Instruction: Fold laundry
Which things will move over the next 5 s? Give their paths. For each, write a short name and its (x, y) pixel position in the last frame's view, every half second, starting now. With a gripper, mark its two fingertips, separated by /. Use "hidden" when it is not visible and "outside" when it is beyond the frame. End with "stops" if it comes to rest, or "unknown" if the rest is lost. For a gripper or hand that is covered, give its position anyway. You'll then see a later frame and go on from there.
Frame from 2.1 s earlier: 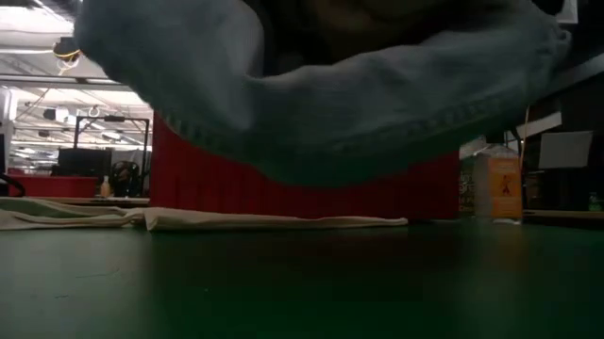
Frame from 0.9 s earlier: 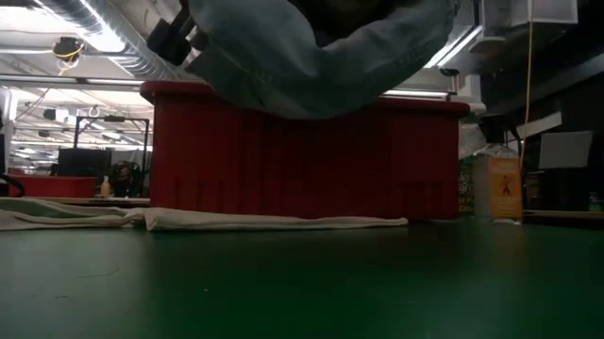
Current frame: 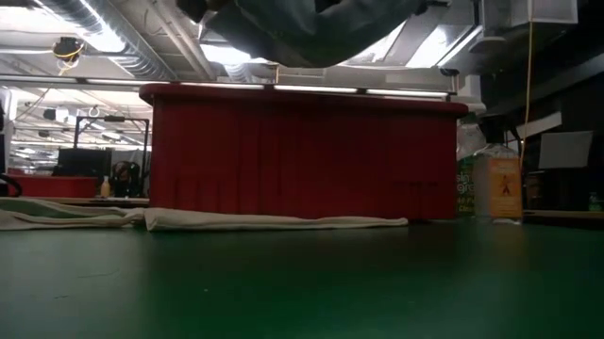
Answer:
light blue jeans: (313, 15) (316, 25) (317, 39) (311, 60) (307, 83) hidden hidden hidden hidden hidden hidden
pale pink garment: hidden hidden (334, 6) (327, 20) (316, 40) (300, 66) (283, 92) (279, 104) hidden hidden hidden
robot's left gripper: outside (288, 13)/(288, 13) (288, 24)/(289, 23) (282, 50)/(283, 49) (279, 69)/(279, 68) (278, 109)/(278, 109) (247, 136)/(247, 135) (237, 144)/(238, 144) (230, 144)/(240, 141) (233, 132)/(240, 130) (233, 123)/(238, 121)
robot's right gripper: outside outside (338, 19)/(340, 23) (332, 46)/(333, 50) (328, 68)/(330, 71) (326, 104)/(328, 107) (329, 138)/(331, 140) (331, 145)/(333, 147) (332, 144)/(338, 149) (341, 143)/(352, 151) (351, 117)/(361, 124)

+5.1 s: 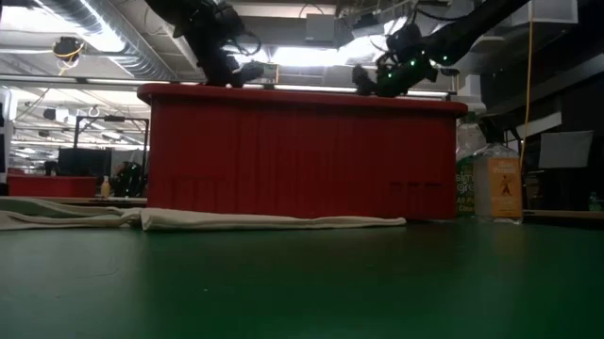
robot's left gripper: (238, 118)/(243, 116) (260, 118)/(263, 117) (250, 145)/(253, 144) (266, 123)/(269, 121) (299, 89)/(301, 86) (297, 145)/(299, 144) (289, 153)/(291, 152) (289, 110)/(291, 109) (285, 136)/(288, 135) (278, 138)/(281, 137) (294, 114)/(297, 112)
robot's right gripper: (351, 108)/(361, 116) (329, 109)/(338, 119) (320, 152)/(330, 158) (321, 146)/(331, 152) (321, 144)/(331, 150) (321, 144)/(331, 150) (321, 143)/(331, 150) (313, 116)/(321, 125) (302, 143)/(312, 149) (303, 148)/(313, 154) (312, 124)/(322, 129)

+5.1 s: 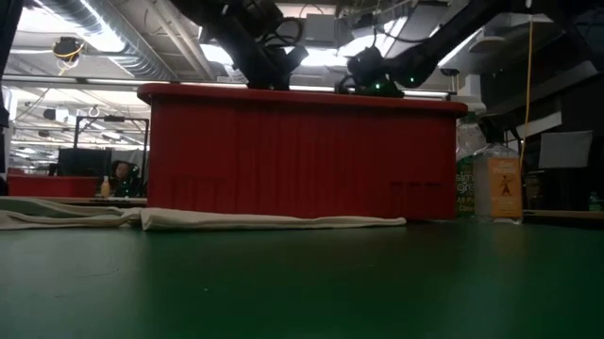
robot's left gripper: (295, 116)/(297, 115) (291, 127)/(294, 126) (274, 46)/(276, 44) outside outside (160, 39)/(159, 36) (164, 85)/(163, 83) (167, 89)/(166, 87) stops
robot's right gripper: (317, 132)/(327, 137) (327, 155)/(337, 158) (348, 65)/(356, 73) outside outside (500, 45)/(500, 46) (474, 101)/(474, 101) (472, 90)/(472, 91) (469, 111)/(469, 111) (473, 120)/(473, 121) (476, 104)/(475, 104)

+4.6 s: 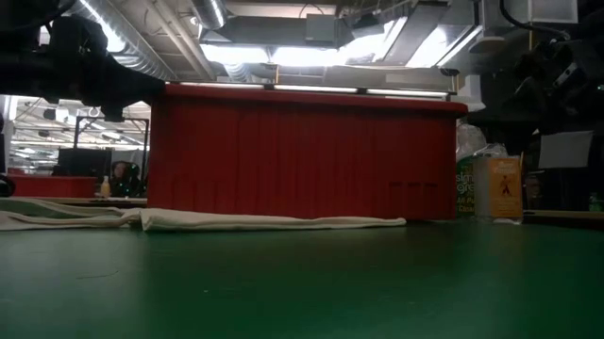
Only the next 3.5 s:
robot's right gripper: (474, 120)/(473, 121) (477, 96)/(477, 97) (479, 89)/(478, 89) stops

